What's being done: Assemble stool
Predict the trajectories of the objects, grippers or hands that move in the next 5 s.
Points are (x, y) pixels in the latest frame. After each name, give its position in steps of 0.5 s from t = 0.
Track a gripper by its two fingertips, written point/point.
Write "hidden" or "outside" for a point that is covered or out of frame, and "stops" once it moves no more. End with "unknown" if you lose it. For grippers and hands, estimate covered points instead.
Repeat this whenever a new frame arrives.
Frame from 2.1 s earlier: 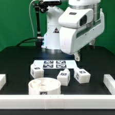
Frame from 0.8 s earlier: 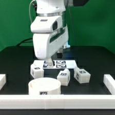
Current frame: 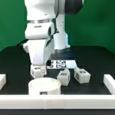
round white stool seat: (45, 88) (45, 88) (45, 88) (45, 87) (46, 87) (49, 89) (65, 91) (81, 91) (84, 91) (97, 90) (96, 90)
gripper: (44, 73)/(47, 66) (45, 80)/(48, 72) (45, 85)/(48, 76) (46, 82)/(47, 79) (46, 81)/(46, 80) (48, 82)/(48, 82) (65, 85)/(65, 85) (80, 85)/(80, 85) (85, 85)/(85, 85) (97, 84)/(97, 84) (97, 86)/(97, 83)

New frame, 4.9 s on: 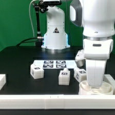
gripper: (97, 84)/(97, 84) (97, 82)/(98, 73) (90, 76)/(92, 67) (78, 80)/(83, 71) (73, 77)/(87, 71) (74, 75)/(93, 72) (79, 74)/(98, 74) (75, 72)/(94, 72) (74, 72)/(93, 72) (75, 72)/(93, 70) (77, 76)/(95, 75)

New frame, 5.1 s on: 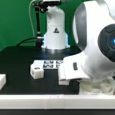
white stool leg with tags: (82, 75) hidden hidden hidden hidden (88, 63) (91, 59) (94, 59) (97, 63) (99, 66) (99, 70)
gripper: (77, 78)/(95, 76) (76, 80)/(94, 79) (80, 80)/(89, 79) (79, 77)/(88, 75) (79, 66)/(89, 65) (81, 69)/(92, 67) (86, 59)/(98, 58) (88, 60)/(100, 58) (89, 60)/(102, 59) (93, 62)/(106, 61) (93, 65)/(106, 64)

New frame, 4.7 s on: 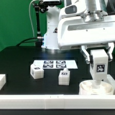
white stool leg with tags: (99, 67) (99, 72) (100, 73) (99, 76) (98, 78) stops
gripper: (93, 62)/(106, 61) (94, 67)/(106, 66) (94, 68)/(106, 67) (94, 72)/(106, 71) (93, 74)/(105, 73) (93, 74)/(105, 73) (89, 72)/(112, 70) (87, 58)/(111, 57) (87, 60)/(111, 58) (87, 59)/(111, 56) (86, 62)/(111, 59)

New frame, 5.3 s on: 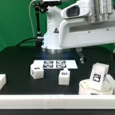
white stool leg with tags: (98, 77) (98, 77) (98, 77) (98, 77) (98, 78) (98, 78) (103, 78) (107, 78) (110, 79) stops
gripper: (87, 62)/(111, 59) (86, 60)/(110, 60) (90, 60)/(110, 62) (89, 69)/(110, 72) (92, 71)/(104, 73) (93, 71)/(104, 73) (97, 71)/(104, 75) (104, 71)/(106, 75) (109, 71)/(107, 75) (112, 71)/(108, 75) (112, 70)/(108, 75)

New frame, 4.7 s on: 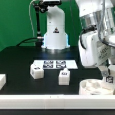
gripper: (112, 71)/(108, 75) (113, 66)/(109, 72) (110, 63)/(114, 68) (104, 63)/outside (102, 64)/outside (102, 67)/outside (102, 69)/outside (103, 72)/outside (105, 72)/(114, 69) (106, 72)/(113, 70) (104, 71)/(114, 70)

